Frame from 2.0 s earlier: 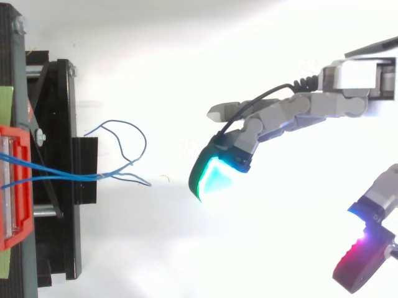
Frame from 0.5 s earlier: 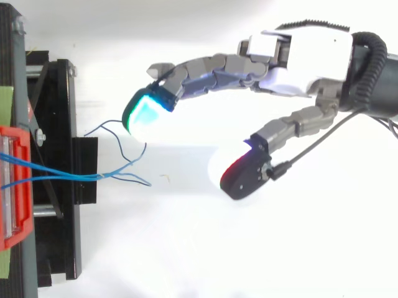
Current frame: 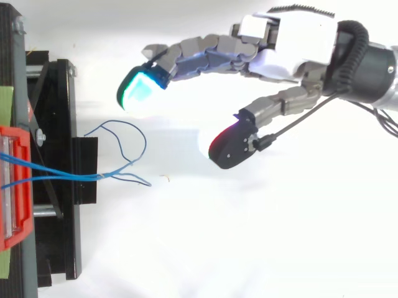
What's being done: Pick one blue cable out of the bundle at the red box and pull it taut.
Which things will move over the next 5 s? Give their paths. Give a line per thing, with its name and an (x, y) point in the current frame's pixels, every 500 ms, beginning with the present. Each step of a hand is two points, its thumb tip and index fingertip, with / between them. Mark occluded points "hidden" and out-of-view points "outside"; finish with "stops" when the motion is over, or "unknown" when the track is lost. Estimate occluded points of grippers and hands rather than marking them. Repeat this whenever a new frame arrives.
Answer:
robot hand: (208, 155)/(132, 114) (192, 182)/(115, 140) (180, 201)/(103, 158) (173, 206)/(98, 166) (166, 212)/(94, 173) (159, 218)/(89, 182) (153, 223)/(83, 193) (142, 219)/(84, 192) (130, 214)/(85, 192) (121, 208)/(85, 188) (114, 206)/(83, 190)

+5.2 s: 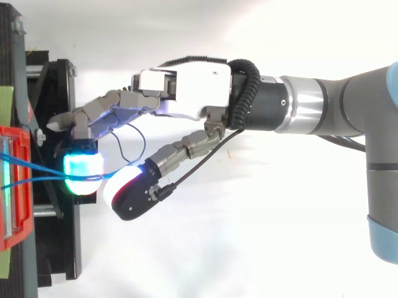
blue cable: (99, 176) (101, 176) (100, 171) (99, 166) (102, 168) (108, 171) (114, 170) (118, 170) (119, 173) (119, 175) (118, 181)
blue cable: (89, 178) (91, 179) (90, 174) (90, 169) (92, 171) (98, 174) (104, 173) (109, 172) (111, 174) (110, 176) (109, 180)
blue cable: (94, 179) (96, 180) (95, 175) (95, 171) (97, 173) (103, 176) (109, 175) (114, 174) (116, 176) (115, 179) (114, 182)
robot hand: (111, 207)/(83, 194) (108, 208)/(88, 204) (108, 201)/(86, 197) (108, 193)/(84, 189) (106, 191)/(87, 189) (108, 193)/(93, 192) (119, 193)/(106, 191) (136, 201)/(118, 191) (151, 211)/(127, 193) (143, 209)/(128, 197) (151, 217)/(134, 201)

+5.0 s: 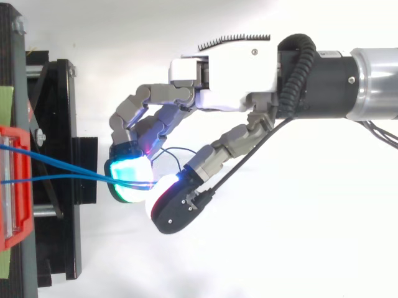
blue cable: (118, 181) (119, 181) (120, 182) (121, 182) (122, 183) (122, 184) (124, 184) (126, 186) (127, 190) (127, 191) (125, 187)
blue cable: (109, 180) (110, 181) (112, 181) (112, 182) (113, 183) (113, 184) (115, 184) (117, 188) (118, 192) (118, 193) (117, 189)
blue cable: (114, 182) (115, 182) (117, 183) (117, 184) (118, 185) (118, 186) (120, 186) (122, 190) (123, 193) (123, 195) (121, 191)
robot hand: (151, 217)/(134, 201) (147, 213)/(135, 203) (146, 213)/(137, 202) (151, 217)/(137, 202) (157, 222)/(138, 202) (158, 223)/(138, 203) (142, 209)/(137, 203) (142, 210)/(137, 203) (144, 211)/(136, 203) (148, 215)/(134, 203) (147, 215)/(132, 204)

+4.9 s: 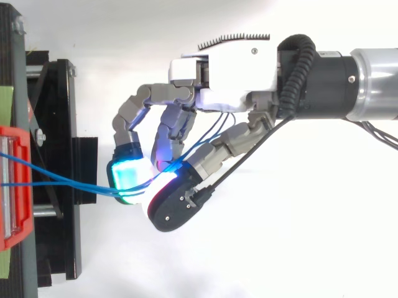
blue cable: (127, 191) (119, 171) (119, 171) (118, 159) (118, 150) (118, 142) (118, 134) (120, 132) (123, 135) (123, 143) (123, 146)
blue cable: (118, 193) (112, 174) (112, 173) (111, 163) (111, 156) (111, 149) (111, 141) (113, 138) (114, 141) (114, 146) (114, 148)
blue cable: (123, 195) (116, 178) (115, 176) (115, 165) (114, 157) (114, 150) (114, 143) (116, 141) (118, 145) (118, 148) (118, 150)
robot hand: (147, 215)/(134, 203) (144, 217)/(127, 206) (138, 208)/(122, 203) (131, 188)/(120, 187) (131, 179)/(120, 178) (132, 173)/(121, 171) (131, 164)/(121, 163) (130, 163)/(120, 161) (133, 171)/(126, 164) (141, 186)/(131, 168) (140, 187)/(132, 172)

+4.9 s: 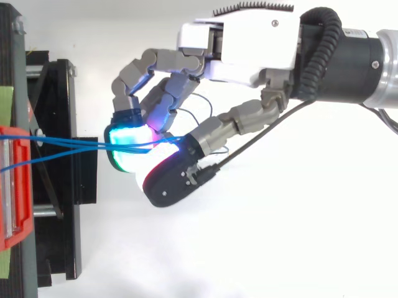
blue cable: (114, 148) (114, 148) (114, 148) (114, 150) (113, 154) (112, 158) (87, 192) (98, 186) stops
blue cable: (118, 150) (118, 149) (118, 150) (118, 151) (117, 146) (117, 142) (117, 138) (117, 138) (117, 139) (117, 139) (117, 142)
robot hand: (142, 190)/(132, 172) (131, 176)/(132, 171) (143, 189)/(133, 172) (151, 199)/(135, 171) (147, 191)/(136, 168) (142, 183)/(137, 165) (146, 185)/(137, 166) (134, 173)/(136, 166) (149, 192)/(138, 168) (134, 170)/(136, 168) (132, 170)/(136, 168)

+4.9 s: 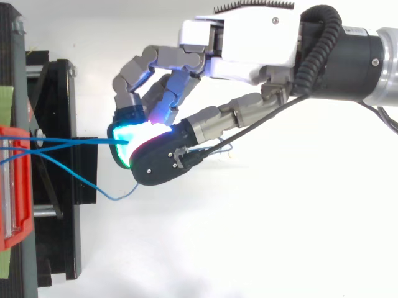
blue cable: (117, 141) (116, 148) (114, 148) (112, 159) (104, 170) (102, 173) stops
robot hand: (130, 166)/(136, 168) (141, 184)/(137, 169) (149, 193)/(137, 169) (151, 193)/(137, 169) (155, 196)/(137, 169) (139, 177)/(136, 169) (132, 170)/(136, 169) (140, 181)/(138, 169) (145, 187)/(139, 169) (133, 169)/(138, 166) (128, 164)/(137, 164)

